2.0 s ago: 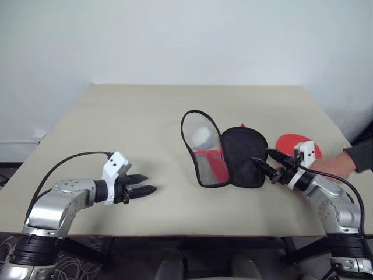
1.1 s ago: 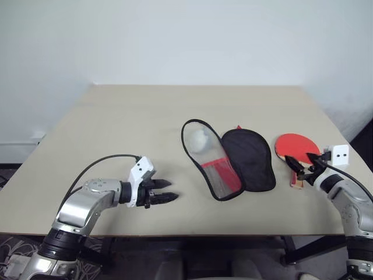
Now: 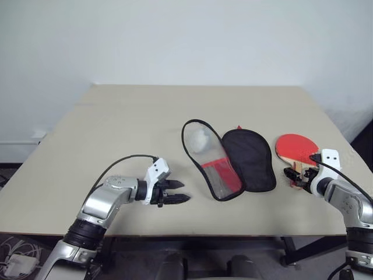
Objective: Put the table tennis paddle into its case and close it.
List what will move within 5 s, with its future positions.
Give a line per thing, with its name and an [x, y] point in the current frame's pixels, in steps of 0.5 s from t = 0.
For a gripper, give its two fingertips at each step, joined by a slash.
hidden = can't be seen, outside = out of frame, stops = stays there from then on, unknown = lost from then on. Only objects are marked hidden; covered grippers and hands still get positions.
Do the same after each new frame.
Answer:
red table tennis paddle: [297, 156] [294, 155] [287, 148] [271, 138] [249, 155] [238, 156] [241, 156] stops
red and black paddle case: [228, 160] [227, 160] [225, 162] [224, 162] [223, 162] [226, 160] [226, 161] [230, 160] [240, 160] stops
left gripper: [185, 185]/[191, 198] [186, 186]/[192, 198] [186, 187]/[192, 199] [187, 184]/[193, 197] [189, 184]/[196, 197] [189, 184]/[195, 197] [189, 184]/[195, 196] [208, 167]/[215, 178] [236, 161]/[247, 171] [236, 160]/[245, 167] [237, 161]/[241, 165]
right gripper: [284, 170]/[309, 166] [287, 167]/[299, 165] [284, 161]/[293, 158] [267, 152]/[275, 149] [249, 170]/[257, 167] [240, 172]/[248, 169] [241, 171]/[255, 166] [296, 103]/[303, 101] [293, 108]/[299, 108] [271, 129]/[290, 131] [266, 137]/[285, 136]

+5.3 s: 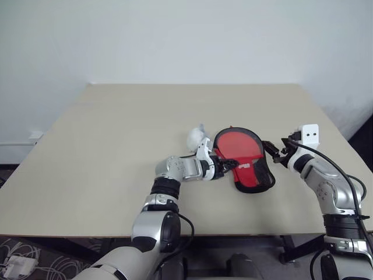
red table tennis paddle: [241, 155] [243, 155] [236, 177] [234, 186] [234, 191] stops
red and black paddle case: [243, 159] [245, 159] [237, 183] [236, 193] [237, 198] stops
blue and white plush keychain: [197, 139] [197, 139] [195, 149] [194, 157] [192, 164] [192, 165] [193, 170] [193, 166] [192, 153] [204, 142] [231, 141]
left gripper: [237, 162]/[239, 164] [233, 162]/[235, 164] [220, 187]/[222, 190] [213, 192]/[215, 195] [209, 190]/[211, 194] [186, 156]/[197, 164] [186, 153]/[198, 161] [194, 155]/[198, 163] [195, 145]/[189, 155] [208, 136]/[199, 150] [236, 131]/[234, 146]
right gripper: [262, 141]/[282, 138] [267, 139]/[286, 138] [266, 140]/[286, 138] [261, 141]/[280, 138] [254, 142]/[272, 137] [229, 164]/[244, 154] [219, 179]/[232, 167] [217, 181]/[230, 168] [217, 181]/[230, 167] [217, 182]/[230, 167] [219, 183]/[233, 168]

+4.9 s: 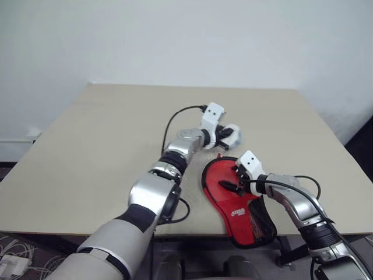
red table tennis paddle: [234, 192] [235, 192] [235, 192] [236, 192] [236, 192] [236, 191] [236, 191] [242, 195] [247, 199] stops
red and black paddle case: [237, 199] [238, 199] [238, 199] [238, 199] [238, 199] [238, 199] [238, 198] [243, 203] [248, 207] stops
blue and white plush keychain: [230, 136] [235, 150] [233, 139] [233, 138] [236, 138] [239, 138] [248, 140] [268, 153] [288, 166] stops
left gripper: [234, 130]/[228, 148] [238, 135]/[249, 144] [227, 144]/[237, 157] [229, 166]/[239, 180] [227, 169]/[237, 183] [224, 171]/[235, 187] [223, 173]/[234, 189] [225, 174]/[237, 191] stops
right gripper: [219, 183]/[232, 167] [221, 185]/[235, 171] [231, 183]/[243, 170] [240, 140]/[256, 135] [240, 140]/[252, 136] [239, 140]/[248, 137] [245, 141]/[251, 139] [266, 154]/[273, 153] [287, 167]/[294, 166] [288, 166]/[306, 160] [282, 163]/[298, 154]

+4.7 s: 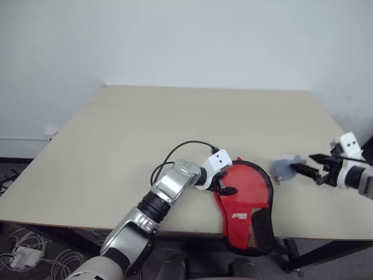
red table tennis paddle: [244, 198] [245, 198] [245, 198] [247, 199] [248, 204] [246, 206] [246, 209] [247, 212] [247, 211] [246, 211] [242, 209]
red and black paddle case: [245, 206] [246, 206] [246, 206] [247, 207] [248, 212] [245, 215] [246, 217] [247, 221] [245, 220] [245, 219] [242, 217]
blue and white plush keychain: [286, 168] [287, 168] [289, 170] [302, 181] [307, 215] [299, 222] [296, 225] [302, 239] [287, 263] [282, 268] [270, 269]
left gripper: [227, 173]/[238, 191] [228, 173]/[240, 191] [229, 173]/[241, 190] [230, 174]/[242, 191] [233, 176]/[245, 194] [235, 178]/[246, 196] [245, 183]/[255, 200] [246, 187]/[257, 205] [244, 187]/[255, 205] [243, 186]/[254, 205] [239, 184]/[250, 203]
right gripper: [290, 166]/[309, 156] [276, 162]/[291, 153] [283, 170]/[293, 162] [295, 180]/[302, 175] [301, 213]/[309, 208] [292, 221]/[301, 214] [289, 224]/[298, 217] [295, 240]/[304, 232] [281, 266]/[290, 256] [278, 262]/[287, 258] [269, 215]/[276, 236]

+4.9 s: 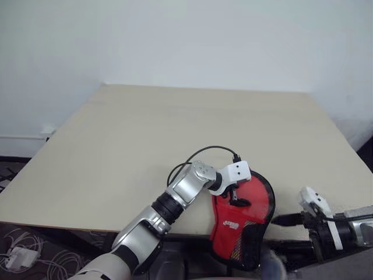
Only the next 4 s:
red table tennis paddle: [242, 209] [242, 208] [241, 207] [240, 206] [239, 172] [241, 155] [238, 155] [234, 157] [233, 157]
red and black paddle case: [242, 218] [241, 216] [240, 215] [239, 214] [238, 178] [239, 159] [235, 158] [232, 161] [231, 160]
blue and white plush keychain: [270, 269] [268, 265] [256, 267] [237, 272] [244, 257] [253, 214] [252, 187] [247, 183] [247, 183]
left gripper: [240, 185]/[251, 204] [236, 180]/[245, 200] [225, 174]/[233, 194] [209, 169]/[216, 185] [205, 173]/[212, 190] [204, 176]/[212, 193] [202, 174]/[210, 191] [186, 162]/[195, 177] [168, 150]/[179, 163]
right gripper: [271, 221]/[276, 246] [261, 190]/[273, 193] [256, 178]/[268, 173] [255, 178]/[262, 174] [259, 143]/[264, 140] [266, 137]/[269, 133] [266, 145]/[269, 142] [257, 145]/[267, 140] [244, 154]/[255, 143]

